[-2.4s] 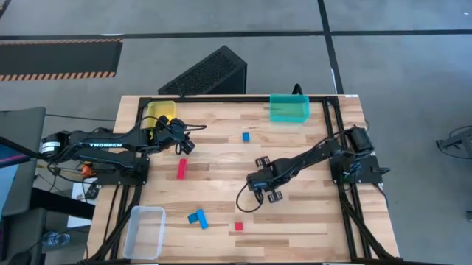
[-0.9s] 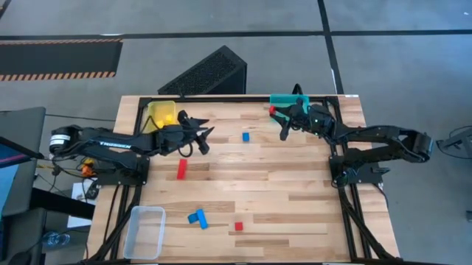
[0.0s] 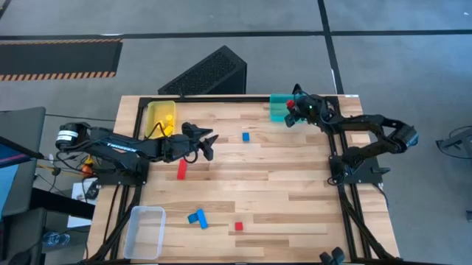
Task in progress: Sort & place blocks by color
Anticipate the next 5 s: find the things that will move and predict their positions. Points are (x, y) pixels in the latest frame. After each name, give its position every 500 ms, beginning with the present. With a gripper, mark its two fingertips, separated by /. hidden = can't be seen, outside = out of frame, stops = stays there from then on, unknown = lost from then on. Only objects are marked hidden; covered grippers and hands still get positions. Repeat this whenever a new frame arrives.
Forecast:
red wedge block: (290, 104) (286, 109) (282, 113) stops
long red block: (182, 169) (182, 169) (182, 169) (182, 169) (182, 169) (182, 169) (182, 169) (183, 169) (190, 172) (209, 174) (209, 174)
robot's left gripper: (214, 131)/(218, 135) (210, 141)/(215, 146) (207, 114)/(211, 118) (198, 103)/(200, 106) (192, 120)/(195, 122) (177, 132)/(180, 134) (167, 134)/(172, 137) (158, 135)/(163, 137) stops
robot's right gripper: (287, 108)/(292, 104) (275, 112)/(281, 106) (265, 113)/(268, 106) (251, 95)/(254, 90) (236, 122)/(238, 118) (222, 159)/(225, 153) (192, 156)/(192, 145) (181, 167)/(181, 162) (196, 169)/(196, 168) (213, 164)/(213, 162) (221, 168)/(223, 161)

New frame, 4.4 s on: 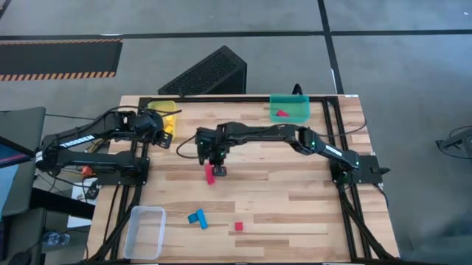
long red block: (209, 174) (209, 174) (209, 174) hidden hidden hidden (236, 169) (226, 168) (198, 169) (169, 169) (164, 169)
robot's left gripper: (158, 133)/(164, 136) (158, 132)/(164, 135) (165, 137)/(169, 142) (173, 139)/(176, 144) (170, 140)/(173, 145) (169, 139)/(173, 144) (167, 137)/(170, 141) (165, 137)/(169, 142) (167, 138)/(171, 142) (174, 140)/(177, 144) (168, 139)/(172, 143)
robot's right gripper: (212, 166)/(211, 165) (218, 164)/(220, 158) (227, 172)/(232, 165) (207, 177)/(214, 170) (215, 180)/(222, 172) (240, 180)/(249, 172) (239, 182)/(249, 177) (237, 178)/(247, 174) (242, 173)/(246, 170) (237, 172)/(238, 171) (206, 162)/(209, 156)

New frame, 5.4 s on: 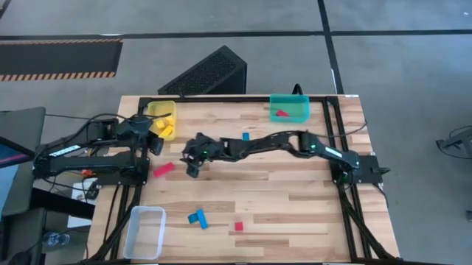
long red block: (164, 169) (164, 169) (164, 169) (164, 169) (164, 169) (164, 170) (164, 171) (219, 149) (266, 114) (284, 104) hidden
robot's left gripper: (159, 137)/(163, 139) (154, 139)/(158, 142) (156, 146)/(160, 149) (163, 146)/(168, 150) (168, 165)/(172, 168) (162, 161)/(170, 169) (166, 169)/(169, 174) (221, 148)/(223, 151) (270, 107)/(272, 111) (282, 99)/(286, 103) (279, 99)/(284, 105)
robot's right gripper: (180, 159)/(183, 152) (173, 164)/(173, 164) (180, 156)/(180, 156) (203, 145)/(203, 145) (236, 132)/(236, 132) (239, 134)/(239, 134) (241, 131)/(241, 131) (261, 114)/(261, 113) (268, 115)/(268, 115) (280, 120)/(280, 119) (284, 119)/(284, 119)

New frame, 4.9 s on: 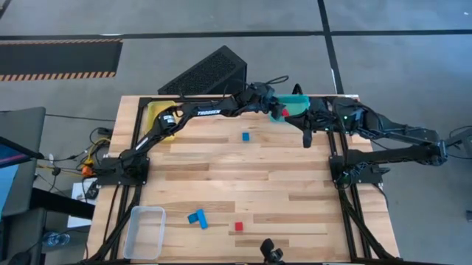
red cube: (239, 226) (239, 226) (239, 226) (239, 226) (239, 226) (239, 226) (236, 225) (237, 225) (241, 213) (259, 172) (264, 150)
robot's left gripper: (280, 99)/(286, 105) (259, 100)/(262, 106) (249, 132)/(249, 136) (226, 159)/(226, 162) (216, 182)/(216, 191) (215, 190)/(214, 202) (216, 193)/(214, 205) (217, 193)/(215, 205) (222, 190)/(220, 202) (238, 160)/(240, 171) (252, 138)/(255, 143)
robot's right gripper: (284, 119)/(284, 119) (280, 130)/(280, 130) (276, 157)/(276, 157) (261, 193)/(261, 192) (245, 231)/(245, 218) (242, 232)/(242, 217) (241, 231)/(240, 216) (238, 232)/(237, 220) (242, 217)/(242, 211) (263, 173)/(265, 168) (267, 152)/(268, 146)

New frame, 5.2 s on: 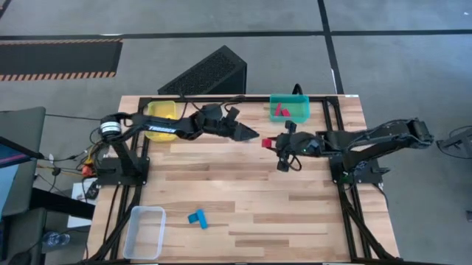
red cube: (266, 143) (266, 130) (264, 123) (263, 119) (263, 114) (265, 111) (271, 104) (276, 102) (277, 104) hidden (275, 105)
robot's left gripper: (257, 133)/(259, 135) (259, 126)/(263, 127) (263, 118)/(266, 119) (261, 116)/(263, 115) (259, 113)/(263, 112) (265, 109)/(268, 108) (267, 104)/(268, 103) (280, 104)/(282, 104) (275, 99)/(279, 101) (258, 83)/(261, 87) (224, 64)/(227, 69)
robot's right gripper: (267, 147)/(268, 142) (265, 132)/(266, 127) (263, 128)/(264, 122) (263, 122)/(265, 116) (262, 118)/(264, 112) (264, 113)/(266, 107) (265, 109)/(269, 100) (282, 92)/(291, 83) (283, 96)/(293, 89) (267, 114)/(273, 107) (245, 133)/(249, 125)

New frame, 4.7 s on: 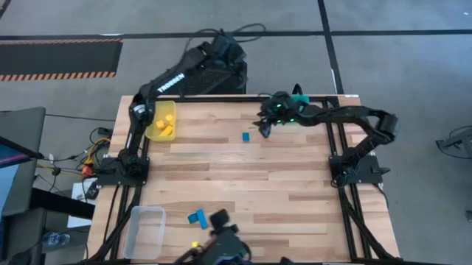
blue cube: (246, 137) (246, 137) (243, 141) (242, 142) (240, 144) (240, 144) (222, 154) (204, 166) (190, 180) (175, 194) (174, 180)
robot's left gripper: (242, 65)/(245, 69) (220, 69)/(223, 73) (213, 88)/(216, 92) (201, 102)/(206, 105) (211, 109)/(215, 114) (203, 106)/(208, 111) (186, 111)/(192, 115) (178, 119)/(183, 126) (166, 124)/(170, 131) (166, 142)/(168, 148) (166, 155)/(169, 158)
robot's right gripper: (253, 123)/(258, 114) (244, 143)/(247, 135) (242, 147)/(245, 138) (238, 148)/(239, 138) (238, 148)/(239, 139) (238, 148)/(238, 142) (228, 151)/(229, 148) (195, 169)/(195, 166) (161, 194)/(161, 190) (168, 210)/(168, 206) (171, 182)/(171, 177)

